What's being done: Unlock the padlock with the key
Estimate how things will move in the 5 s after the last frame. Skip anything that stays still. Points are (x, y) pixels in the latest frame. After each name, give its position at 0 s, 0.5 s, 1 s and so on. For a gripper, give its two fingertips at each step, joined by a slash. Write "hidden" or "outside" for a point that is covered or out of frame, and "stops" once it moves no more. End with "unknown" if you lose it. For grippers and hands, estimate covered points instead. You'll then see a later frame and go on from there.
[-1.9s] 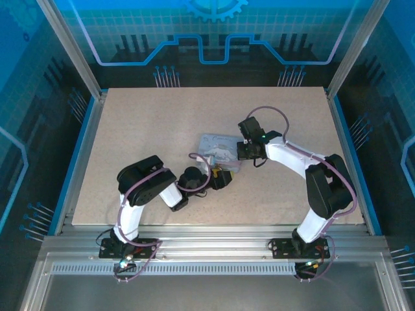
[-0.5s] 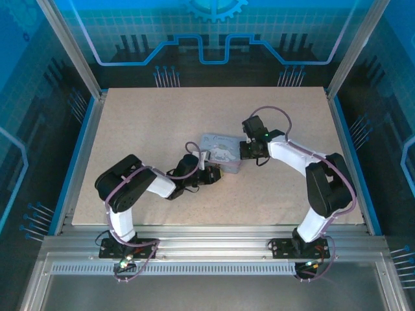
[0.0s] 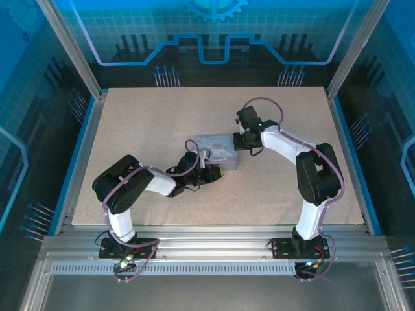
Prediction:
blue cartoon tin box: (216, 152) (218, 150) (219, 148) (218, 147) (218, 146) (218, 145) (218, 144) (218, 144) stops
small silver keys on a ring: hidden hidden (252, 160) (245, 165) (238, 167) (235, 167) (231, 168) (230, 166) (229, 165) stops
robot's left gripper: (220, 173)/(221, 173) (223, 169)/(224, 168) (223, 167)/(224, 167) (224, 165)/(225, 165) (224, 163)/(225, 162) (225, 161)/(225, 161) stops
robot's right gripper: (240, 144)/(240, 144) (256, 147)/(256, 147) (253, 162)/(254, 162) (245, 167)/(245, 167) (236, 170)/(237, 170) (235, 169)/(235, 169) (235, 169)/(235, 169) (232, 167)/(232, 167) (231, 167)/(232, 167) stops

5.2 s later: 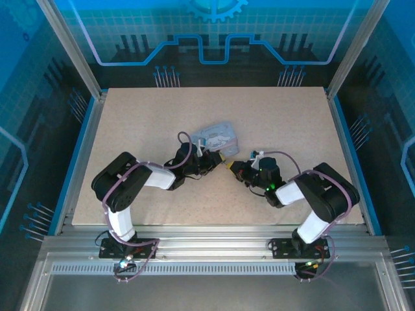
blue cartoon tin box: (215, 142) (213, 140) (211, 138) (210, 137) (210, 136) (211, 136) (212, 138) (216, 144) (219, 147) stops
small silver keys on a ring: (226, 163) (224, 162) (223, 160) (222, 158) (221, 156) (221, 157) (222, 160) (225, 168) (226, 170) (225, 171) hidden
robot's right gripper: (228, 165)/(228, 165) (226, 164)/(226, 164) (225, 162)/(225, 163) (224, 158)/(224, 158) (222, 156)/(222, 156) (223, 156)/(223, 156) (224, 156)/(224, 158) (230, 164)/(233, 168) (236, 172)/(240, 173) (227, 174)/(234, 172) (224, 170)/(232, 167)

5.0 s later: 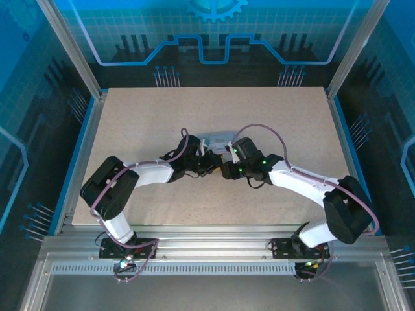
robot's left gripper: (223, 165)/(223, 164) (222, 165)/(223, 164) (222, 164)/(223, 164) (221, 165)/(223, 163) (212, 173)/(219, 168) (203, 167)/(210, 160) (199, 166)/(207, 160) (198, 165)/(206, 159) (198, 162)/(206, 156) (198, 158)/(206, 152) (197, 157)/(205, 151)
robot's right gripper: (224, 170)/(232, 168) (222, 170)/(230, 168) (222, 171)/(227, 169) (224, 170)/(224, 170) (221, 176)/(221, 176) (221, 177)/(221, 177) (224, 180)/(225, 180) (225, 179)/(225, 179) (225, 178)/(226, 177) (227, 177)/(228, 177) (226, 174)/(226, 174)

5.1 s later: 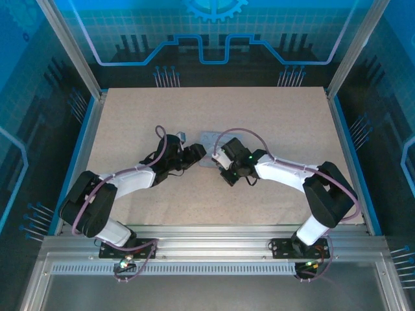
robot's left gripper: (197, 157)/(205, 151) (195, 159)/(203, 153) (194, 160)/(202, 154) (190, 168)/(199, 161) (184, 176)/(197, 168) (183, 180)/(198, 171) stops

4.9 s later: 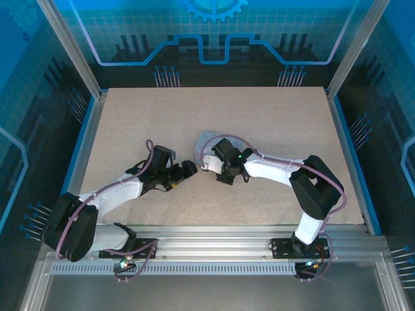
blue cartoon tin box: (217, 151) (215, 151) (208, 154) stops
robot's left gripper: (180, 181)/(195, 171) (180, 180)/(194, 170) (176, 180)/(191, 170) (174, 180)/(189, 170) (174, 180)/(189, 170) (172, 181)/(186, 170) (168, 182)/(183, 170) (170, 183)/(185, 171) (173, 179)/(187, 166) stops
robot's right gripper: (221, 173)/(221, 173) (219, 173)/(219, 173) (211, 173)/(211, 173) (211, 178)/(211, 177) (211, 179)/(211, 179) (207, 177)/(207, 177) (212, 174)/(212, 173) (222, 164)/(222, 164) (253, 155)/(253, 155) (261, 161)/(261, 161) (259, 165)/(261, 165)

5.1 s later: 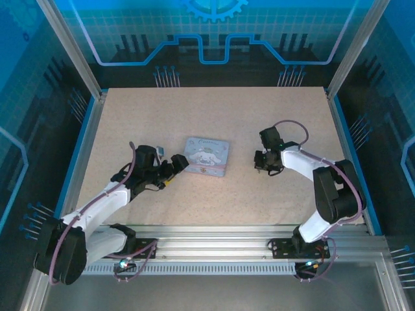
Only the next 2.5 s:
robot's left gripper: (174, 177)/(187, 164) (172, 178)/(186, 165) (162, 176)/(178, 164) (129, 146)/(152, 141) (122, 154)/(144, 148) (132, 147)/(154, 145)
robot's right gripper: (259, 165)/(262, 165) (257, 161)/(268, 164) (259, 158)/(282, 161) (276, 144)/(301, 146) (274, 145)/(298, 145) (271, 146)/(293, 144)

